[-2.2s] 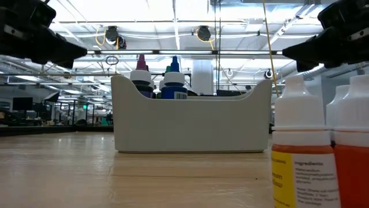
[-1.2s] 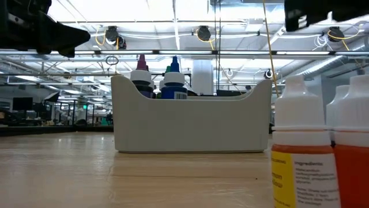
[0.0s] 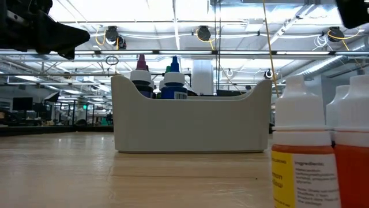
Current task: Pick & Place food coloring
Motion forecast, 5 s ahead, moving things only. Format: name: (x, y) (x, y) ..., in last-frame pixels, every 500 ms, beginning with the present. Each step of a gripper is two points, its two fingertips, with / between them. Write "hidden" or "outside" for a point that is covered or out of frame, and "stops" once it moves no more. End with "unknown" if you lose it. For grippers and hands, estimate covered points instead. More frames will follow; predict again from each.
robot's right gripper: outside outside/(328, 29) outside/(364, 46) outside/(366, 106) outside/(357, 115) outside/(351, 115) outside/(354, 141) outside outside outside outside

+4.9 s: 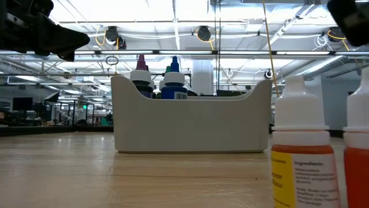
small orange food coloring bottle: hidden hidden (331, 47) (333, 6) (315, 38) (280, 35) (225, 54) (211, 70) (208, 84) (206, 92) (206, 92)
robot's right gripper: outside outside (331, 40)/(326, 45) outside (315, 31)/(310, 35) (281, 32)/(278, 36) (207, 43)/(208, 46) (192, 83)/(194, 85) (198, 95)/(200, 96) stops

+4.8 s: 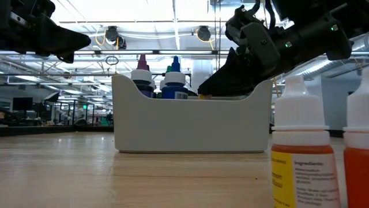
robot's left gripper: (92, 41)/(89, 39) (92, 41)/(89, 39) (92, 42)/(89, 40) (92, 42)/(89, 40) (92, 44)/(89, 42) (92, 45)/(89, 43) (91, 51)/(88, 50) (90, 56)/(87, 55) (79, 42)/(74, 39) outside outside
robot's right gripper: (198, 96)/(200, 97) (198, 96)/(200, 98) (207, 65)/(208, 68) (260, 11)/(260, 11) (288, 26)/(288, 26) (311, 27)/(311, 27) (330, 25)/(330, 25) (328, 43)/(328, 43) (324, 41)/(323, 41) stops

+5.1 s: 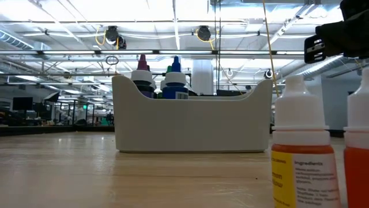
dark green food coloring bottle: hidden hidden hidden hidden hidden hidden hidden (262, 184) (254, 185) stops
robot's left gripper: outside (21, 36)/outside outside outside outside outside outside outside outside outside (64, 15)/(64, 15)
robot's right gripper: (324, 43)/(324, 43) (324, 43)/(324, 43) (324, 45)/(324, 45) (324, 45)/(323, 45) (324, 45)/(324, 45) (323, 45)/(323, 45) (324, 45)/(324, 45) (324, 47)/(324, 47) (323, 46)/(323, 46) (324, 28)/(324, 28) outside

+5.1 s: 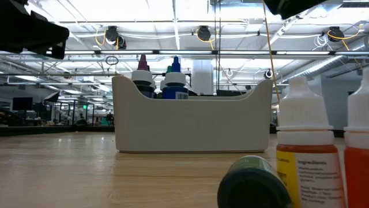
dark green food coloring bottle: (254, 185) (254, 185) (254, 185) (254, 185) (251, 185) (246, 185) (240, 185) stops
dark purple food coloring bottle: hidden hidden hidden hidden hidden hidden (367, 150) (363, 150) (365, 150) (366, 145) (359, 59)
robot's left gripper: (65, 27)/(64, 27) (67, 20)/(62, 18) stops
robot's right gripper: (287, 6)/(287, 6) outside outside/(318, 57) outside/(348, 70) outside/(327, 105) outside/(321, 140) outside/(357, 140) outside/(346, 133) outside/(345, 129) outside/(360, 128) outside/(354, 47)

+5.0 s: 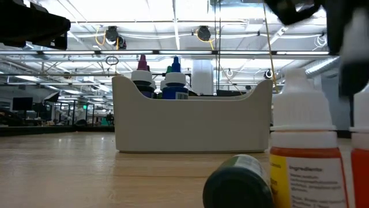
dark purple food coloring bottle: (359, 59) (341, 48) (323, 37) (290, 38) (247, 47) (225, 62) (236, 87) hidden hidden hidden hidden
white plastic bin: (193, 118) (193, 118) (193, 118) (193, 118) (193, 118) (193, 118) (193, 118) (193, 118) (199, 118) (209, 118) (209, 118)
robot's left gripper: (67, 20)/(62, 18) (68, 21)/(63, 19) (74, 26)/(70, 23) stops
robot's right gripper: outside/(354, 47) outside (333, 8)/(326, 12) (315, 28)/(311, 31) outside (221, 77)/(220, 78) (232, 85)/(230, 86) (234, 98)/(233, 99) (233, 113)/(233, 113) (237, 116)/(235, 116) (237, 110)/(234, 110)

